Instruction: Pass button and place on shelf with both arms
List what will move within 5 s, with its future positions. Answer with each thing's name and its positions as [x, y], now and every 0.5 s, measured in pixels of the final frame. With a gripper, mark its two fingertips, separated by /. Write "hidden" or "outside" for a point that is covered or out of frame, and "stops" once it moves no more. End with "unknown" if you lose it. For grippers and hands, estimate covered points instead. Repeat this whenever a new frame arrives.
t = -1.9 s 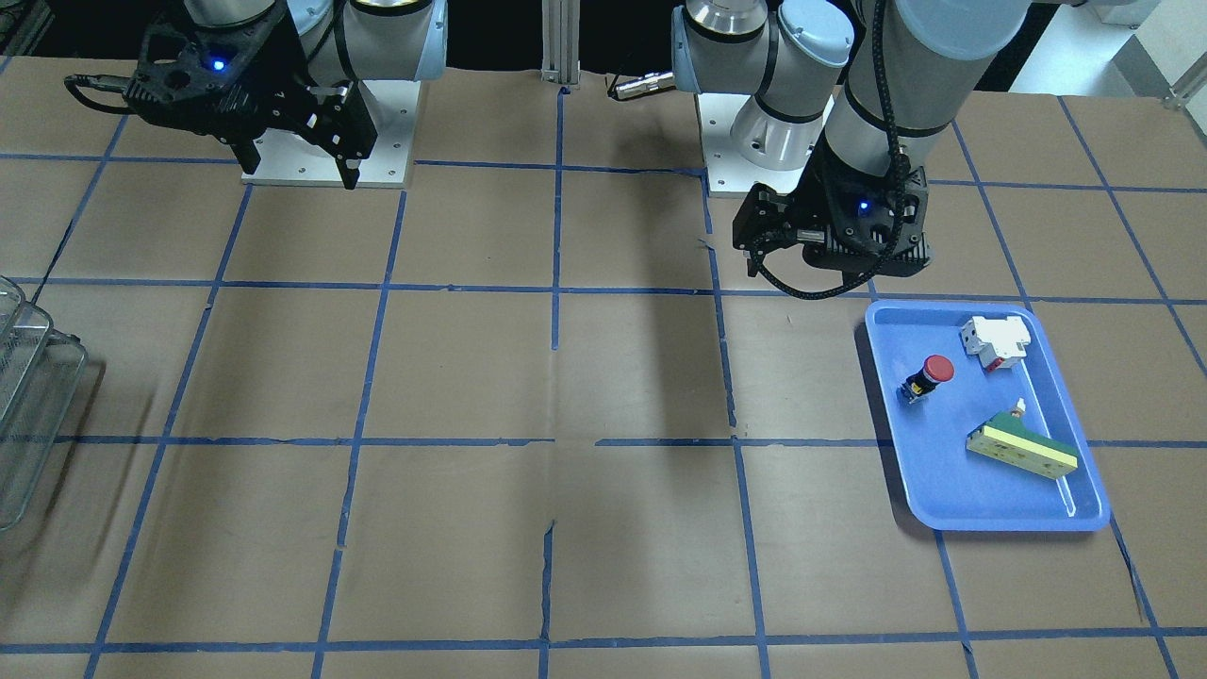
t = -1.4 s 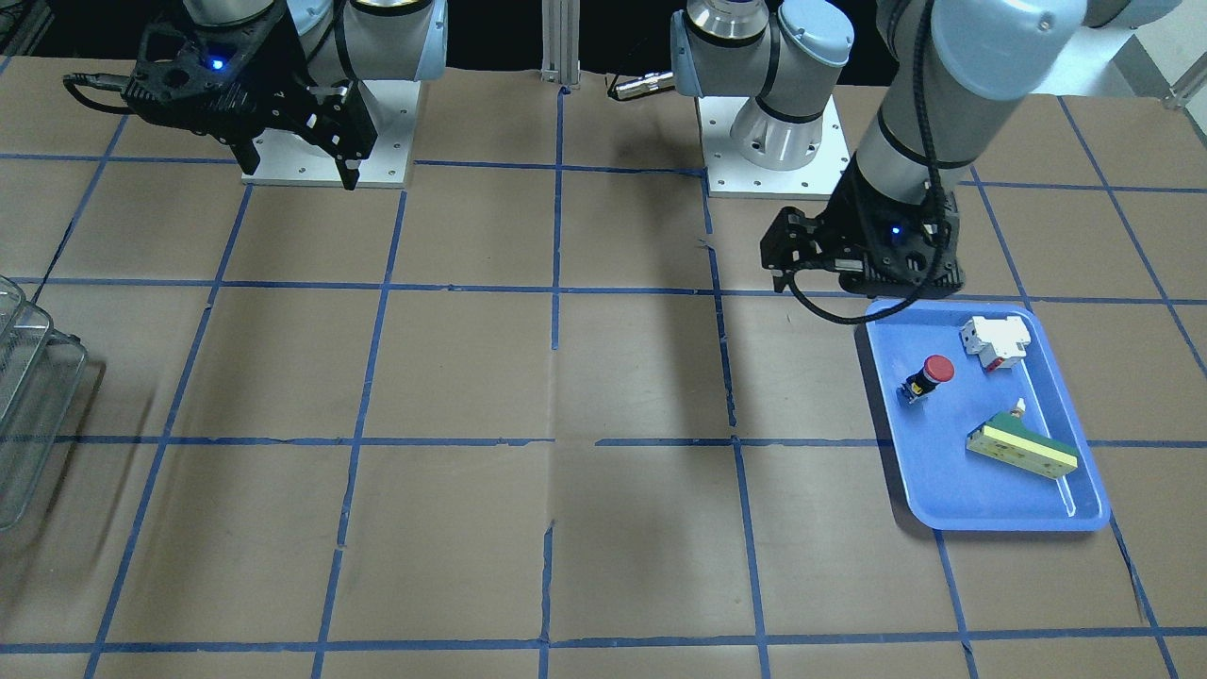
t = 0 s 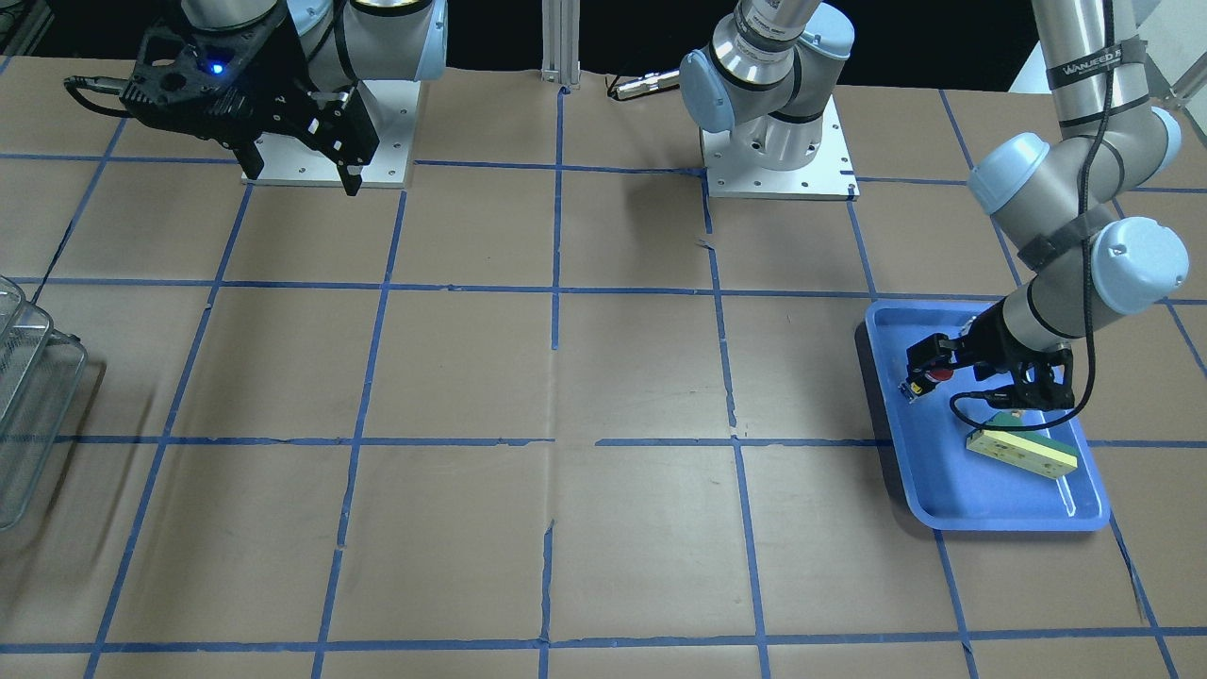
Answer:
red push button: [926, 377] [931, 379] [936, 381] [840, 382] [719, 383] [605, 327] [492, 263] [443, 225] [428, 206] [424, 200] [421, 195]
robot's left gripper: [972, 379]/[912, 378] [958, 383]/[902, 380] [947, 385]/[920, 383] [912, 395]/[884, 387] [745, 399]/[721, 380] [620, 366]/[602, 340] [496, 284]/[481, 251] [450, 236]/[439, 200] [445, 226]/[435, 189] [440, 222]/[430, 184] [436, 215]/[426, 177]
robot's right gripper: [351, 191]/[261, 174] [348, 193]/[258, 176] [343, 196]/[254, 179] [374, 188]/[283, 196] [352, 187]/[265, 229] [318, 192]/[241, 258] [333, 199]/[270, 275] [352, 190]/[298, 267] [364, 147]/[309, 219] [384, 152]/[334, 224] [407, 157]/[363, 230]

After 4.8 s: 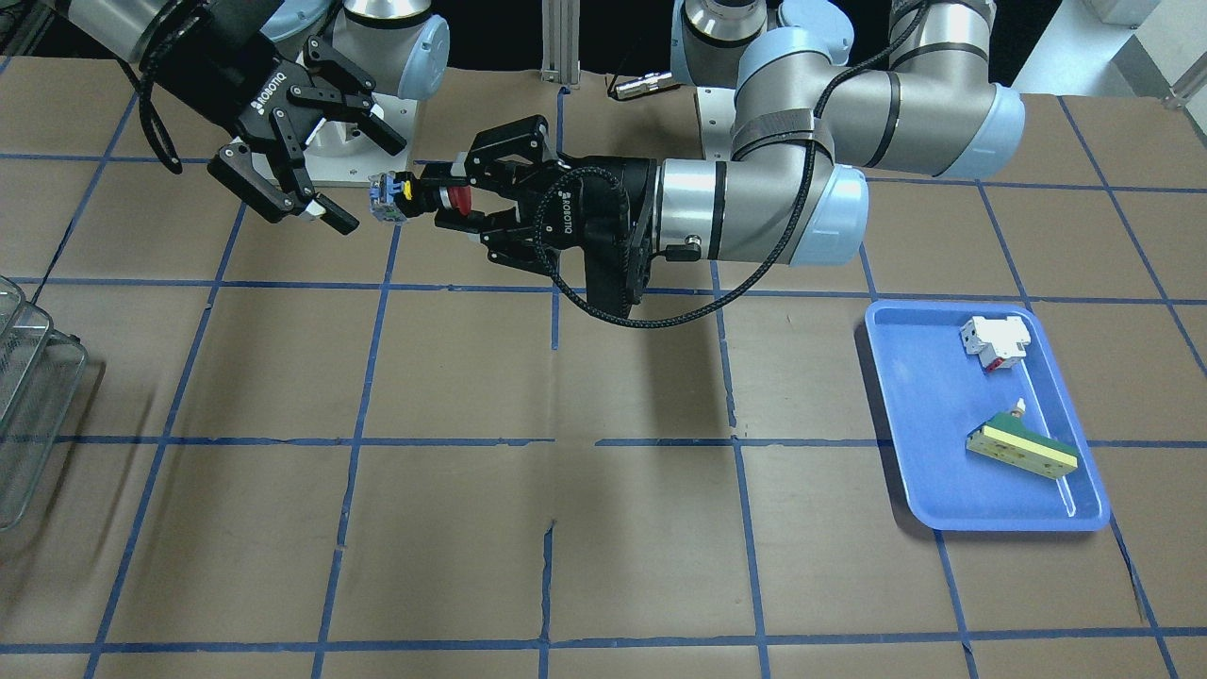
red push button: [421, 196] [421, 192] [421, 189] [412, 192] [395, 202] [378, 212] [275, 253] [90, 325] hidden hidden hidden
robot's left gripper: [437, 218]/[427, 179] [435, 213]/[425, 174] [435, 211]/[425, 172] [434, 207]/[424, 168] [436, 206]/[425, 163] [484, 244]/[445, 155] [619, 289]/[547, 228] [842, 307]/[754, 282] [911, 293]/[821, 277] [927, 292]/[836, 282] [920, 301]/[830, 294]
robot's right gripper: [402, 155]/[357, 229] [411, 155]/[368, 229] [420, 153]/[382, 220] [418, 176]/[402, 205] [416, 176]/[400, 205] [403, 187]/[386, 216] [274, 245]/[247, 272] [90, 299]/[53, 316] outside outside outside

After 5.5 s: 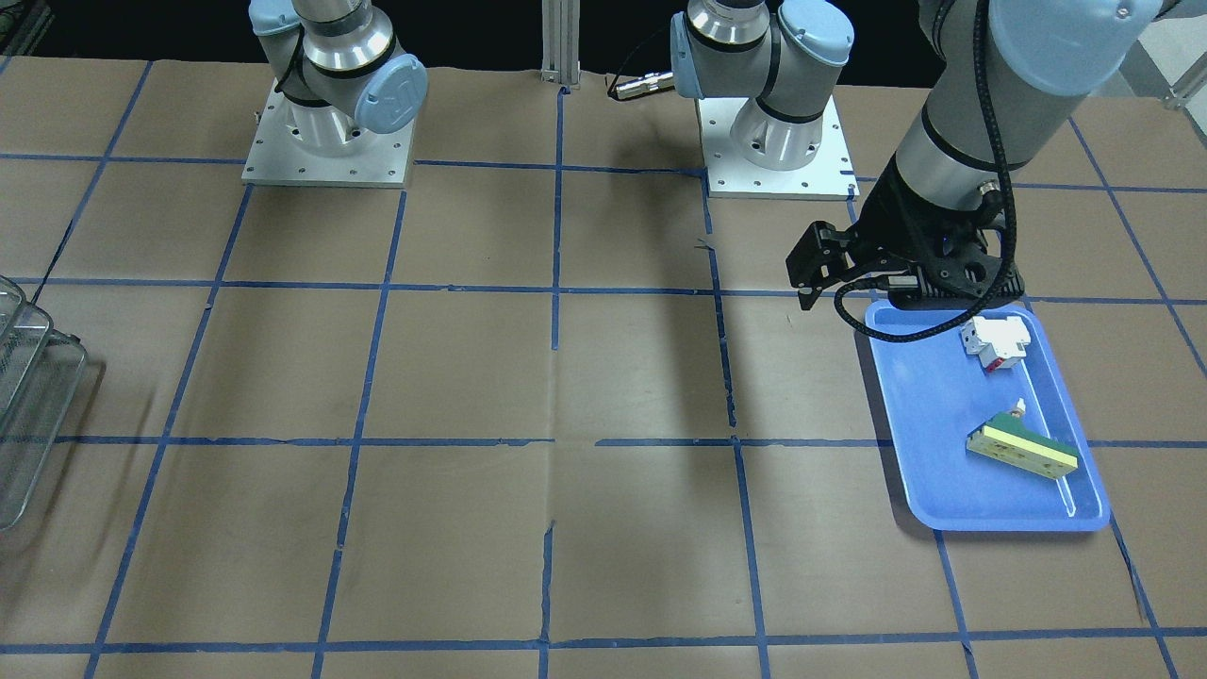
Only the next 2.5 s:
robot's right gripper: outside [58, 258]/outside [272, 198]/[182, 189] [380, 163]/[291, 158] [348, 171]/[261, 161] [338, 168]/[252, 156]

